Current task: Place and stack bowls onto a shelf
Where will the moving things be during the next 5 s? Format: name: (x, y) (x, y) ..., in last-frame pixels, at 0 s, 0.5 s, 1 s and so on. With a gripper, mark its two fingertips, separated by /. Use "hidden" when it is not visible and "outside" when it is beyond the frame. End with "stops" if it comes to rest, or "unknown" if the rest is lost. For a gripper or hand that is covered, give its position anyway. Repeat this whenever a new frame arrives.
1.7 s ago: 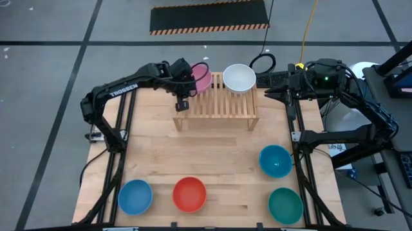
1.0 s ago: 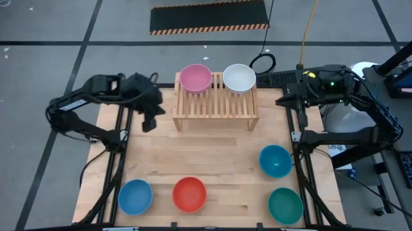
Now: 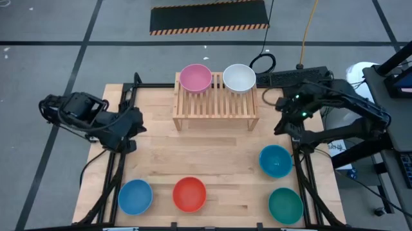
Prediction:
green bowl: (285, 205) (285, 205) (285, 205) (285, 205) (285, 205) (285, 205) (286, 205) (286, 205) (287, 205) (281, 206) (261, 208)
robot's left gripper: (147, 130)/(147, 131) (144, 138)/(144, 139) (142, 144)/(142, 145) (139, 150)/(139, 150) stops
robot's right gripper: (274, 134)/(274, 131) (269, 150)/(270, 147) (268, 159)/(269, 155) (276, 174)/(277, 169) (281, 185)/(281, 181) (280, 195)/(280, 191) (281, 193)/(281, 189) (278, 193)/(277, 189) (277, 194)/(276, 190) (277, 194)/(277, 192) (258, 198)/(258, 198)

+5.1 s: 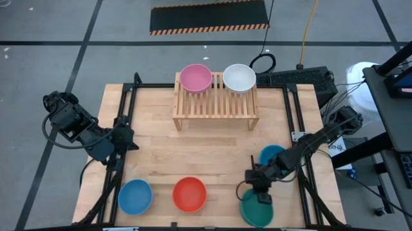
green bowl: (256, 208) (242, 184) (242, 155) (247, 134) (244, 122) (243, 115) (243, 110) stops
robot's right gripper: (253, 194)/(253, 194) (241, 167)/(241, 167) (241, 136)/(241, 136) (248, 118)/(248, 118) (240, 105)/(240, 105) (240, 98)/(240, 98) (242, 97)/(242, 97) (245, 97)/(245, 97) (244, 94)/(244, 94) (245, 93)/(245, 93) (244, 97)/(244, 97)

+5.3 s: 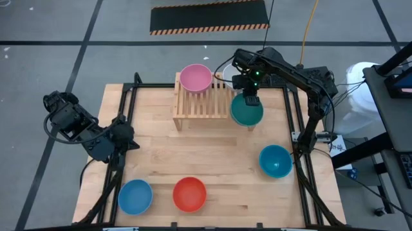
robot's right gripper: (244, 98)/(244, 98) (243, 97)/(243, 97) (243, 97)/(243, 96) (243, 97)/(243, 96) (242, 96)/(242, 95) (241, 96)/(241, 95) (241, 96)/(241, 95) (242, 95)/(242, 94) (243, 92)/(243, 91) (244, 91)/(244, 90) (252, 91)/(252, 90)

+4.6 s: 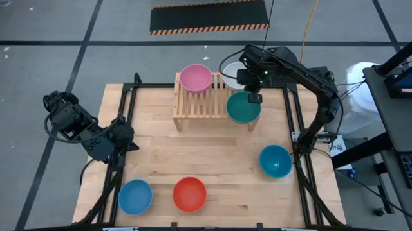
robot's left gripper: (139, 149)/(139, 149) (139, 149)/(139, 149) (139, 149)/(139, 149) (139, 149)/(139, 149) (139, 149)/(139, 149) (139, 149)/(139, 149) (139, 149)/(139, 149) (139, 149)/(139, 149) (139, 149)/(139, 149) (138, 156)/(138, 156) (136, 158)/(136, 160)
robot's right gripper: (245, 91)/(245, 89) (255, 93)/(255, 92) (259, 122)/(259, 121) (256, 141)/(256, 140) (253, 133)/(253, 131) (250, 130)/(249, 129) (248, 128)/(248, 127) (261, 134)/(260, 133) (276, 147)/(276, 146) stops

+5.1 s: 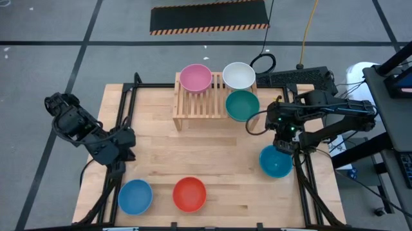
light blue bowl: (135, 197) (135, 197) (135, 197) (135, 197) (136, 196) (137, 196) (140, 190) (147, 172) (166, 144) (180, 125) (185, 110)
robot's left gripper: (136, 158)/(136, 160) (130, 165)/(130, 171) (137, 181)/(136, 187) (138, 179)/(137, 184) (138, 176)/(138, 181) (135, 182)/(135, 182) (139, 185)/(139, 186) (144, 159)/(144, 160) (163, 129)/(163, 129) (175, 111)/(175, 112) (178, 97)/(178, 97)

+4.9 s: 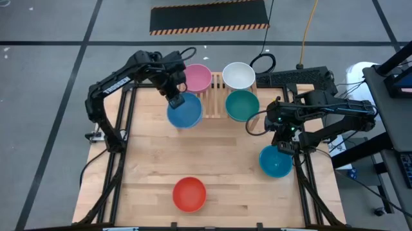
robot's left gripper: (178, 99)/(178, 99) (178, 95)/(179, 95) (180, 96)/(180, 96) (177, 92)/(178, 93) (178, 93)/(179, 95) (178, 92)/(178, 94) (173, 86)/(174, 88) (165, 94)/(166, 95) (161, 107)/(162, 109) (168, 109)/(169, 111) (171, 108)/(172, 110)

